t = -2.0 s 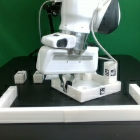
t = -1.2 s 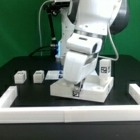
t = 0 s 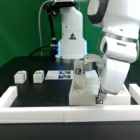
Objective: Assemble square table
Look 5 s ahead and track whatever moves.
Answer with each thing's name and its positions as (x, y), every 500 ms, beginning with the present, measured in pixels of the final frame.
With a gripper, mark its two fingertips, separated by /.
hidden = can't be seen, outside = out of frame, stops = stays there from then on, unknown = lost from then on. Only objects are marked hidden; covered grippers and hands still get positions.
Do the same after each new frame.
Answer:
white square tabletop: (99, 91) (98, 91) (103, 93) (107, 95) (109, 95) stops
gripper: (102, 98)/(102, 97) (101, 98)/(101, 97) (114, 102)/(113, 101) (113, 102)/(113, 101) (111, 103)/(109, 95) (111, 104)/(107, 92) (102, 80)/(101, 73) (86, 59)/(93, 56) (85, 59)/(93, 57) (69, 57)/(84, 57) (62, 58)/(80, 57)

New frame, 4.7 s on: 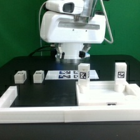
gripper: (62, 58)/(80, 57) (61, 58)/(79, 57) (41, 60)/(62, 60) (33, 62)/(53, 62) (21, 65)/(41, 64) (25, 68)/(45, 68) (25, 69)/(44, 69) (28, 70)/(46, 70) (29, 71)/(47, 70) (29, 72)/(47, 71) (29, 73)/(47, 72)

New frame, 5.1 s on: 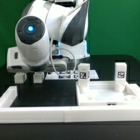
white table leg: (39, 77) (39, 76) (39, 76) (40, 73) (42, 68) (43, 64) (44, 60) (45, 56) (52, 54) (63, 53) (74, 52)
gripper: (29, 73)/(47, 73) (33, 74)/(44, 74) (34, 74)/(42, 74) (37, 66)/(45, 65) (38, 63)/(46, 62) (36, 59)/(45, 58) (32, 55)/(41, 55) (38, 54)/(48, 54) (35, 50)/(46, 51) (56, 50)/(67, 50) (68, 48)/(79, 48)

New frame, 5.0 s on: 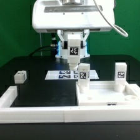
white table leg: (74, 52) (95, 56) (110, 67) (110, 68) (124, 70) (128, 73) (130, 77) (132, 80) (132, 82) (132, 83) (131, 84)
gripper: (68, 48)/(79, 48) (83, 52)/(95, 51) (103, 63)/(115, 62) (101, 62)/(113, 62) (119, 67)/(130, 66) (119, 68)/(131, 67) (124, 75)/(135, 74) (125, 76)/(136, 76) (125, 77)/(136, 77) (125, 80)/(136, 80) (122, 81)/(139, 80)

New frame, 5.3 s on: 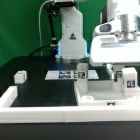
gripper: (118, 81)/outside (117, 75)/outside (118, 67)/outside (114, 71)/(139, 68) (117, 74)/outside (116, 75)/outside (123, 75)/(135, 73) (124, 74)/(136, 74) (126, 73)/(136, 75) (131, 73)/(138, 75) (129, 72)/outside

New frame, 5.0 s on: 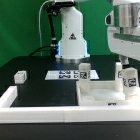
gripper: (129, 72)/outside (125, 72)/outside (119, 75)/outside (117, 77)/outside (122, 76)/(138, 76) (124, 76)/(136, 76) (125, 76)/(137, 77) (128, 75)/(137, 78) (129, 75)/(136, 78) (124, 75)/outside (121, 76)/outside

